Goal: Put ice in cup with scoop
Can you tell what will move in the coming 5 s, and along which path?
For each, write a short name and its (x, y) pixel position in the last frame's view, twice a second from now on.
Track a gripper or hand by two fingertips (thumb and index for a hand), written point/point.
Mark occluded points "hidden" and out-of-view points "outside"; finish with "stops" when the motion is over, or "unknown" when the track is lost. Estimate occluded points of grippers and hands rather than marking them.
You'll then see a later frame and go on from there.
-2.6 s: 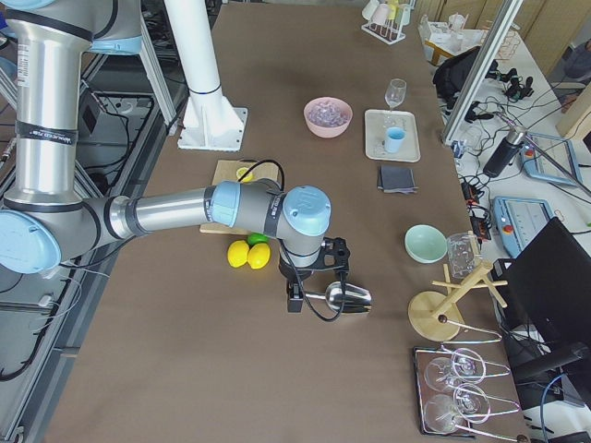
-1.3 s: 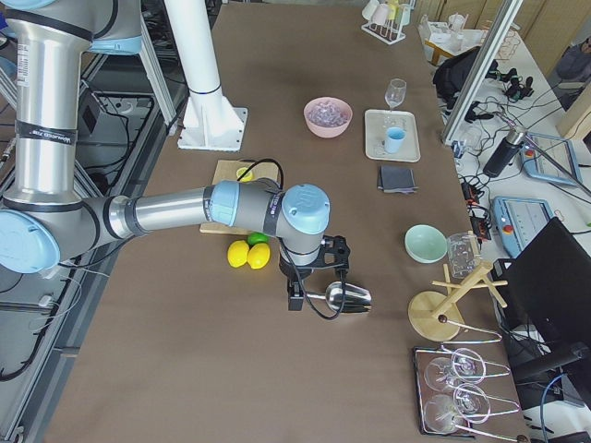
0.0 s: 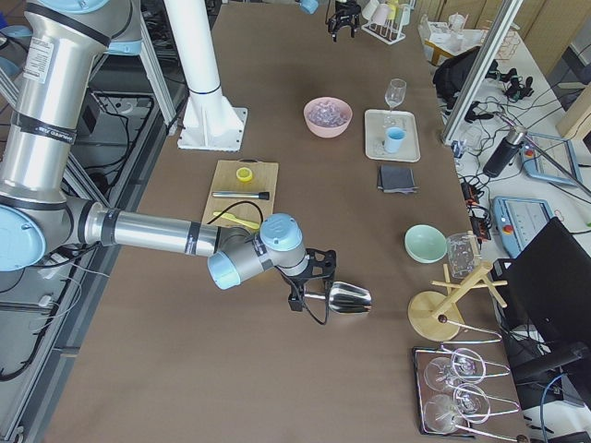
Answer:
metal scoop: (344, 297) (344, 297) (344, 297) (344, 297) (344, 297) (344, 297) (344, 283) (345, 252) (341, 220) (336, 188) (331, 160)
bystander's hand: outside outside outside (534, 73)/(528, 70) (527, 72)/(521, 69) (521, 71)/(514, 69) stops
robot's left gripper: (352, 38)/(337, 43) (348, 67)/(330, 70) (347, 75)/(329, 77) (341, 85)/(322, 85) (338, 91)/(319, 90) (336, 94)/(317, 93) (336, 95)/(317, 95) (336, 104)/(317, 104) stops
robot's right gripper: (307, 275)/(303, 304) (304, 277)/(299, 305) (305, 278)/(301, 305) (305, 281)/(301, 306) (302, 287)/(300, 304) (301, 293)/(300, 302) (300, 286)/(300, 292) (303, 258)/(304, 264) (313, 231)/(317, 236) (315, 197)/(320, 201) (311, 169)/(317, 171)

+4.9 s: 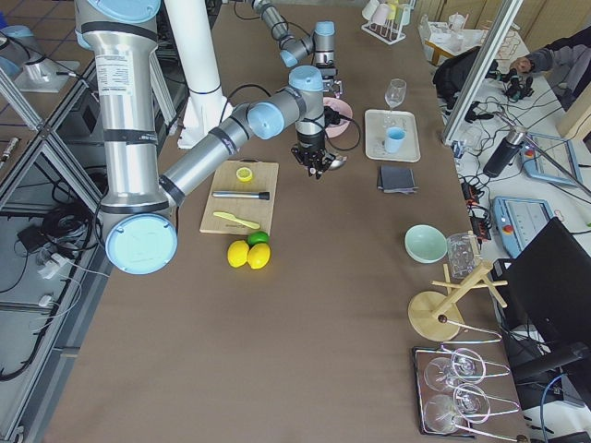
metal scoop: (332, 162) (328, 149) (324, 136) (320, 124) (323, 119) (325, 115) (328, 111) (327, 113) (327, 115) (328, 118) (329, 120)
bystander's hand: (517, 71)/(510, 69) (517, 71)/(510, 69) (517, 71)/(510, 69) (517, 71)/(510, 69) (517, 71)/(510, 69) (517, 71)/(510, 69) (522, 68)/(515, 66) (549, 52)/(547, 49) (576, 36)/(578, 31) (582, 33)/(585, 28) (582, 33)/(585, 28)
robot's right gripper: (312, 175)/(318, 177) (305, 149)/(311, 151) (303, 143)/(309, 144) (305, 128)/(311, 129) (311, 107)/(316, 108) (316, 99)/(322, 100) (319, 106)/(324, 106) (317, 110)/(322, 110) (318, 112)/(323, 112) (320, 122)/(325, 122) (318, 135)/(323, 135)

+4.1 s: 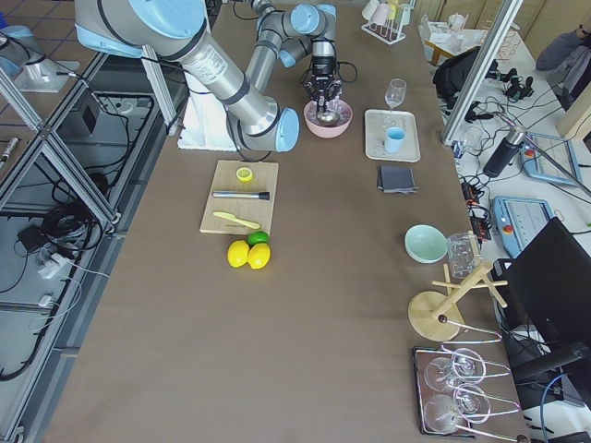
metal scoop: (327, 115) (328, 118) (329, 121) (329, 122) (330, 123) (331, 119) (334, 117) (338, 115) (354, 119) (366, 124) (373, 129)
robot's left gripper: (336, 105)/(317, 107) (336, 105)/(317, 107) (336, 105)/(317, 107) (336, 105)/(317, 107) (336, 105)/(317, 107) (336, 105)/(317, 107) (336, 106)/(317, 107) (336, 106)/(317, 107) (335, 103)/(316, 105) (337, 96)/(318, 96) (340, 81)/(321, 82)
robot's right gripper: (318, 113)/(323, 113) (320, 125)/(325, 125) (318, 137)/(323, 137) (320, 145)/(325, 146) (317, 148)/(322, 149) (316, 144)/(321, 145) (317, 142)/(322, 144) (316, 139)/(321, 141) (326, 139)/(330, 142) (341, 145)/(344, 148) (352, 149)/(356, 153)

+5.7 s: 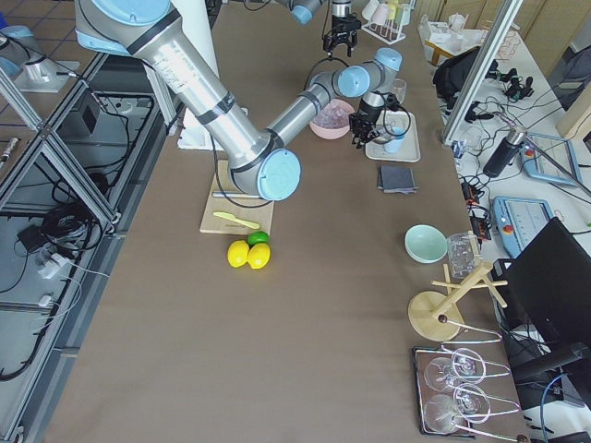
metal scoop: (383, 136) (384, 134) (386, 132) (387, 130) (386, 129) (385, 128) (383, 127) (377, 134) (368, 176) (363, 219) (365, 251)
robot's left gripper: (349, 57)/(332, 61) (353, 32)/(343, 39) (343, 17)/(339, 23) outside/(334, 3) outside/(332, 0) outside outside/(331, 4) outside/(337, 3) outside/(341, 1) outside/(334, 2) outside/(331, 2)
robot's right gripper: (354, 144)/(357, 148) (358, 136)/(362, 139) (361, 135)/(365, 138) (361, 132)/(365, 135) (362, 130)/(366, 133) (362, 127)/(366, 129) (361, 126)/(366, 129) (352, 133)/(356, 136) (332, 173)/(334, 177) (314, 227)/(314, 233) (317, 249)/(316, 254)

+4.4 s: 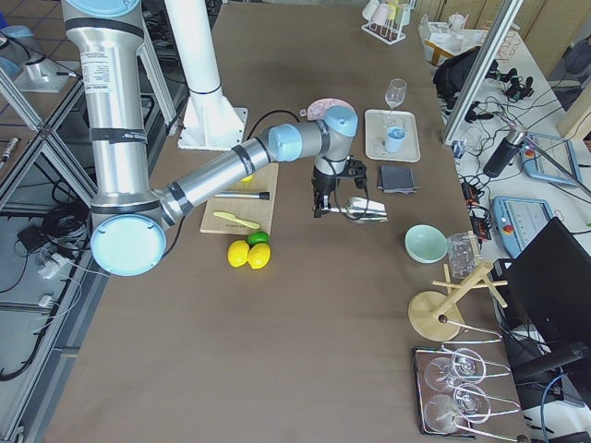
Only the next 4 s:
metal scoop: (362, 210) (364, 243) (360, 253) (354, 253) (347, 254) stops
robot's left gripper: outside/(336, 2) outside/(331, 2) outside/(331, 4) (332, 4)/(331, 11) (332, 10)/(330, 17) (330, 16)/(328, 23) (331, 16)/(329, 23) (333, 5)/(331, 13) (334, 0)/(332, 8)
robot's right gripper: (316, 212)/(317, 217) (318, 248)/(318, 254) (314, 247)/(313, 252) (310, 247)/(309, 252) (307, 247)/(307, 254) (308, 241)/(308, 265) (308, 267)/(310, 295) (299, 285)/(300, 316) (295, 290)/(296, 322)

